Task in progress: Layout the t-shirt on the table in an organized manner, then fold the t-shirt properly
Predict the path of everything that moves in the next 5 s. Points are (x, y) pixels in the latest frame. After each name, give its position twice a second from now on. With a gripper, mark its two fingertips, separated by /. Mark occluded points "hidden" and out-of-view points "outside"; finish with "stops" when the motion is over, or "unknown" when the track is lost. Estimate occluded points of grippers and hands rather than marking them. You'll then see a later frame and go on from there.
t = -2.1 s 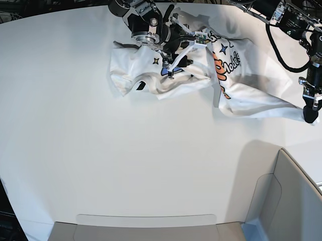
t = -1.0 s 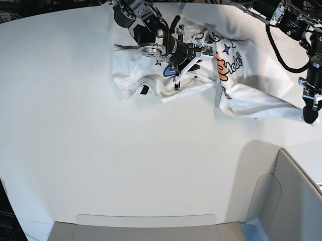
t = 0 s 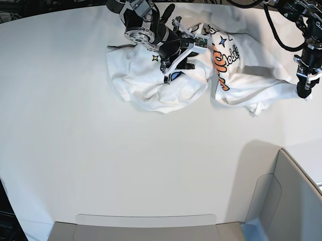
white printed t-shirt: (200, 71) (201, 71) (204, 74) (197, 71) (197, 71) (197, 71) (197, 72) (198, 84) (199, 106) (193, 115) (180, 127)
robot's left gripper: (300, 100)/(300, 100) (300, 90)/(300, 91) (298, 95)/(298, 96) (291, 86)/(291, 87) (292, 86)/(291, 86) (292, 86)/(291, 86) (292, 86)/(291, 86) (295, 97)/(295, 97) outside outside (281, 176)/(281, 177)
robot's right gripper: (191, 62)/(189, 71) (184, 65)/(184, 66) (193, 73)/(192, 74) (180, 61)/(179, 67) (187, 59)/(187, 68) (189, 63)/(190, 68) (190, 69)/(190, 70) (183, 130)/(182, 131) (134, 186)/(132, 186) (93, 192)/(91, 192) (88, 192)/(87, 192)

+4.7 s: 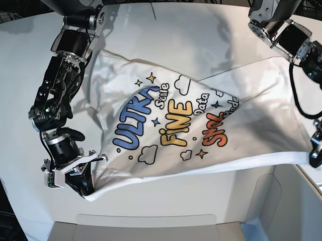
white printed t-shirt: (190, 120) (173, 131) (156, 141) (153, 143) stops
robot's left gripper: (313, 164)/(312, 164) (271, 182)/(268, 185) (272, 169)/(264, 177) (272, 171)/(261, 174) (265, 136)/(253, 137) (275, 126)/(263, 127) (273, 100)/(261, 101) (288, 93)/(277, 95) (288, 90)/(277, 92) (287, 86)/(276, 88) (286, 85)/(275, 87)
robot's right gripper: (85, 198)/(84, 198) (80, 195)/(78, 194) (90, 196)/(83, 195) (103, 182)/(96, 181) (108, 127)/(100, 125) (88, 94)/(83, 91) (58, 82)/(55, 78) (60, 78)/(57, 74) (86, 89)/(82, 86) (88, 75)/(87, 75) (56, 103)/(55, 103)

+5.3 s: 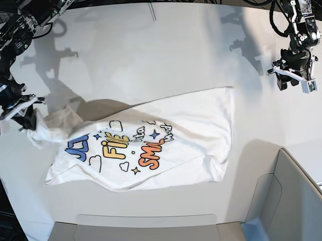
white printed t-shirt: (140, 142) (144, 141) (144, 141) (144, 141) (144, 141) (144, 141) (144, 141) (144, 141) (141, 138) (133, 129) (132, 128)
robot's left gripper: (286, 85)/(275, 87) (284, 84)/(273, 86) (280, 80)/(270, 82) (279, 82)/(268, 85) (279, 82)/(268, 84) (279, 82)/(268, 84) (279, 82)/(268, 84) (279, 82)/(269, 84) (279, 82)/(269, 85) (251, 89)/(242, 93) (221, 71)/(213, 75)
robot's right gripper: (32, 128)/(31, 128) (74, 142)/(73, 142) (76, 142)/(65, 145) (74, 107)/(63, 109) (73, 104)/(63, 105) (57, 103)/(47, 103) (73, 109)/(64, 109) (66, 105)/(66, 105) (48, 95)/(47, 95) (43, 82)/(43, 82) (50, 86)/(49, 86)

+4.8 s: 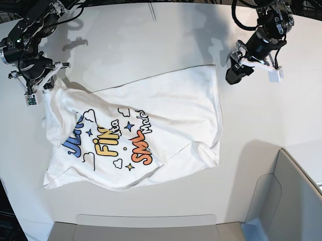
white printed t-shirt: (132, 128) (132, 128) (132, 128) (126, 116) (117, 97) (129, 92) (151, 92) (155, 92) stops
robot's left gripper: (234, 77)/(227, 81) (214, 71)/(205, 74) (201, 73)/(196, 75) (234, 71)/(234, 72) (239, 67)/(239, 67) (240, 58)/(240, 58) (252, 84)/(252, 85) (255, 80)/(255, 80) (254, 78)/(254, 78) (246, 73)/(245, 74) (246, 73)/(246, 74)
robot's right gripper: (50, 86)/(49, 86) (49, 86)/(48, 86) (48, 86)/(47, 86) (31, 78)/(31, 78) (12, 43)/(12, 43) (9, 29)/(9, 29) (2, 81)/(1, 81) (83, 65)/(80, 66) (114, 65)/(109, 68) (83, 121)/(78, 123) (103, 77)/(99, 81)

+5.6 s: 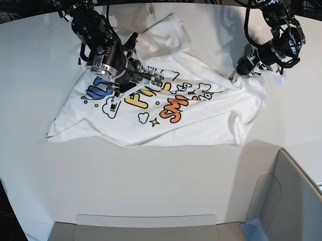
robot's left gripper: (237, 69)/(237, 69) (237, 71)/(237, 72) (236, 73)/(236, 74) (236, 73)/(236, 74) (233, 73)/(233, 73) (233, 73)/(233, 74) (233, 72)/(233, 73) (233, 72)/(233, 73) (234, 72)/(233, 73) (234, 72)/(233, 73) (230, 73)/(229, 73)
robot's right gripper: (134, 82)/(132, 87) (167, 91)/(163, 105) (164, 70)/(161, 84) (172, 47)/(169, 60) (154, 56)/(151, 68) (161, 47)/(160, 55) (162, 47)/(161, 49) (166, 42)/(166, 42) (142, 40)/(142, 41) (148, 67)/(148, 67) (183, 71)/(183, 72)

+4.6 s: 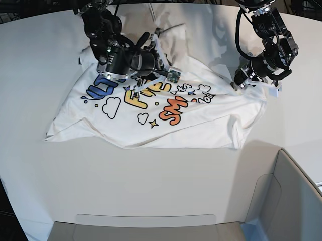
white printed t-shirt: (156, 94) (155, 98) (153, 99) (153, 99) (153, 99) (153, 99) (153, 99) (153, 100) (152, 101) (151, 102) (151, 108)
robot's left gripper: (234, 73)/(233, 73) (229, 75)/(229, 75) (229, 77)/(229, 78) (229, 77)/(229, 78) (229, 78)/(229, 78) (229, 78)/(229, 78) (229, 78)/(229, 78) stops
robot's right gripper: (163, 68)/(163, 68) (181, 73)/(181, 74) (155, 79)/(156, 80) (150, 86)/(150, 86) (145, 84)/(145, 84) (150, 79)/(150, 80) (159, 57)/(159, 58) (135, 76)/(135, 77) (135, 78)/(135, 79) (140, 81)/(140, 82) (134, 95)/(134, 95)

